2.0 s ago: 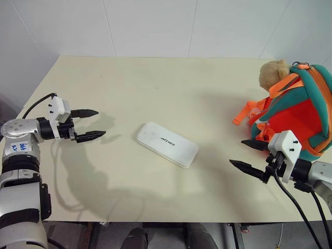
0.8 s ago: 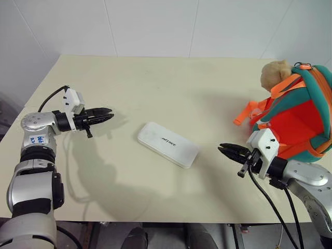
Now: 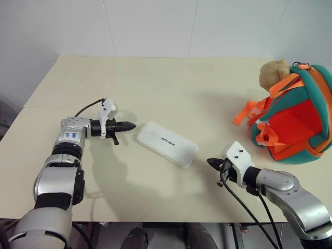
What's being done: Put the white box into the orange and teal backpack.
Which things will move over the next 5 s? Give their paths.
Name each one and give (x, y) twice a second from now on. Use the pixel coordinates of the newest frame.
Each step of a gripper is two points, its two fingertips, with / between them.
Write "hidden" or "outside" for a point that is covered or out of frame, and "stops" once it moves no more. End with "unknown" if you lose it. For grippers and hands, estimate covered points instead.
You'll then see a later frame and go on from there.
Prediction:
white box: (168, 145) (169, 145) (170, 147) (170, 150) (167, 153) (166, 157) stops
left gripper: (136, 125)/(136, 127) (142, 129)/(142, 131) (141, 134)/(141, 135) (139, 147)/(139, 149) (141, 162)/(141, 164) (137, 163)/(137, 165) (132, 163)/(132, 165) (121, 145)/(124, 153) (117, 131)/(127, 142) (123, 143)/(133, 149) (127, 149)/(137, 151)
right gripper: (207, 160)/(207, 161) (200, 161)/(200, 162) (198, 160)/(198, 162) (201, 156)/(201, 158) (200, 156)/(200, 158) (199, 157)/(199, 158) (200, 158)/(200, 160) (211, 152)/(207, 161) (214, 140)/(204, 157) (213, 139)/(202, 156) (210, 140)/(201, 157)

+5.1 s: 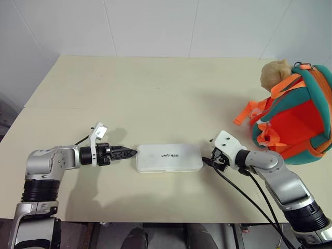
white box: (168, 158) (168, 158) (168, 161) (169, 165) (164, 166) (161, 166) (165, 168) (167, 167) (167, 166) (165, 165) (164, 163)
left gripper: (128, 150)/(137, 152) (138, 151)/(149, 154) (143, 152)/(155, 154) (148, 154)/(160, 154) (129, 158)/(139, 158) (115, 162)/(124, 162) (123, 168)/(132, 169) (135, 170)/(144, 171) (143, 168)/(151, 167) (151, 166)/(158, 163) (150, 165)/(154, 161)
right gripper: (210, 141)/(200, 158) (209, 141)/(199, 157) (208, 141)/(199, 157) (208, 142)/(199, 158) (207, 140)/(197, 157) (205, 139)/(195, 155) (204, 138)/(195, 155) stops

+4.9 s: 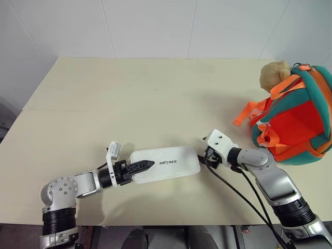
white box: (165, 164) (161, 159) (157, 142) (161, 133) (164, 133) (162, 133) (162, 133) (158, 131) (146, 125) (143, 124) (138, 121)
orange and teal backpack: (296, 115) (296, 115) (296, 115) (296, 115) (296, 115) (296, 115) (296, 115) (295, 111) (282, 106) (267, 107) (256, 110)
tan plush zipper charm: (275, 76) (275, 76) (275, 76) (275, 76) (275, 76) (275, 76) (275, 73) (271, 68) (245, 69) (225, 76) (208, 89)
left gripper: (151, 165)/(155, 162) (148, 161)/(151, 157) (145, 144)/(148, 140) (148, 134)/(151, 130) (151, 133)/(154, 129) (149, 133)/(152, 129) (149, 133)/(152, 129) (145, 131)/(148, 127) (134, 125)/(137, 121) (131, 124)/(134, 120) (126, 121)/(129, 117)
right gripper: (202, 139)/(195, 155) (202, 139)/(194, 155) (224, 113)/(205, 125) (268, 115)/(240, 116) (292, 110)/(265, 109) (286, 95)/(261, 95) (278, 95)/(268, 96) (264, 93)/(260, 94) (233, 93)/(231, 94) (214, 101)/(213, 102) (205, 118)/(204, 119)

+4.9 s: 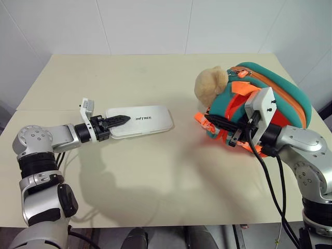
white box: (140, 122) (131, 115) (122, 108) (113, 98) (117, 92) (113, 93) (130, 108) (151, 114) (189, 117) (206, 119) hidden
orange and teal backpack: (258, 108) (245, 116) (232, 125) (223, 132) (221, 132) (220, 131) (220, 130) (219, 129) (216, 126) (214, 122) (214, 123)
tan plush zipper charm: (211, 86) (200, 103) (189, 121) (181, 136) (190, 143) (192, 144) (192, 139) (195, 143) (189, 138) (188, 130) (187, 131)
left gripper: (128, 122)/(131, 118) (119, 116)/(122, 112) (111, 110)/(114, 106) (102, 102)/(104, 98) (102, 96)/(105, 96) (98, 96)/(100, 100) (114, 107)/(117, 115) (136, 109)/(136, 120) (172, 111)/(171, 122) (193, 113)/(192, 125) (197, 101)/(192, 128)
right gripper: (205, 115)/(204, 116) (203, 133)/(202, 134) (200, 151)/(199, 153) (200, 166)/(199, 168) (209, 166)/(209, 168) (210, 165)/(210, 167) (208, 161)/(208, 164) (207, 161)/(206, 163) (203, 159)/(203, 161) (202, 157)/(201, 159) (200, 156)/(200, 158)

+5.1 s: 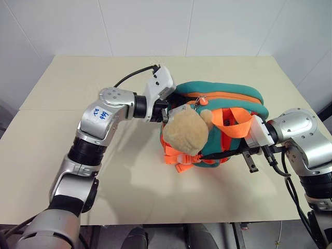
orange and teal backpack: (214, 123) (214, 124) (214, 126) (213, 125) (213, 125) (212, 125) (212, 125) (205, 121) (201, 119) (198, 117) (196, 117)
tan plush zipper charm: (187, 131) (186, 134) (183, 135) (182, 133) (181, 132) (179, 129) (177, 121) (158, 84) (143, 84) (137, 82) (132, 83)
left gripper: (198, 99)/(192, 128) (172, 89)/(176, 116) (143, 56)/(155, 82) (174, 87)/(181, 117) (173, 114)/(179, 146) (176, 114)/(182, 142) (174, 110)/(177, 123) (155, 71)/(159, 84) (143, 73)/(146, 85) (137, 70)/(139, 84) (132, 70)/(133, 85)
right gripper: (200, 156)/(199, 158) (199, 158)/(199, 160) (199, 159)/(199, 161) (197, 157)/(196, 159) (195, 156)/(194, 158) (194, 155)/(193, 157) (192, 154)/(192, 156) (192, 151)/(191, 153) (191, 150)/(190, 152) (188, 148)/(188, 150) (187, 149)/(186, 151)

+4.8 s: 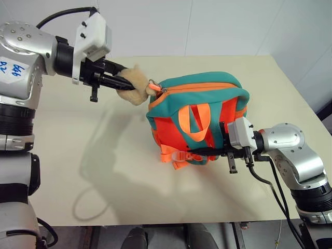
orange and teal backpack: (197, 117) (195, 116) (194, 110) (189, 107) (188, 107) (186, 108) (186, 110) (186, 110) (187, 111) (188, 113) (194, 114)
tan plush zipper charm: (134, 86) (128, 78) (135, 57) (127, 60) (123, 65) (119, 75) (113, 90) (111, 109) (118, 125) (129, 139) (135, 136)
left gripper: (133, 73)/(135, 88) (129, 66)/(130, 81) (136, 43)/(139, 57) (127, 47)/(130, 60) (123, 53)/(125, 66) (119, 63)/(121, 76) (114, 79)/(115, 92) (114, 99)/(114, 111) (122, 116)/(121, 126) (133, 129)/(131, 139) (128, 116)/(129, 132)
right gripper: (187, 149)/(187, 151) (186, 149)/(186, 151) (182, 135)/(181, 138) (181, 127)/(179, 129) (181, 124)/(179, 127) (182, 127)/(181, 129) (183, 128)/(181, 130) (183, 128)/(181, 130) (183, 129)/(182, 132) (184, 131)/(183, 133) (204, 132)/(202, 144)

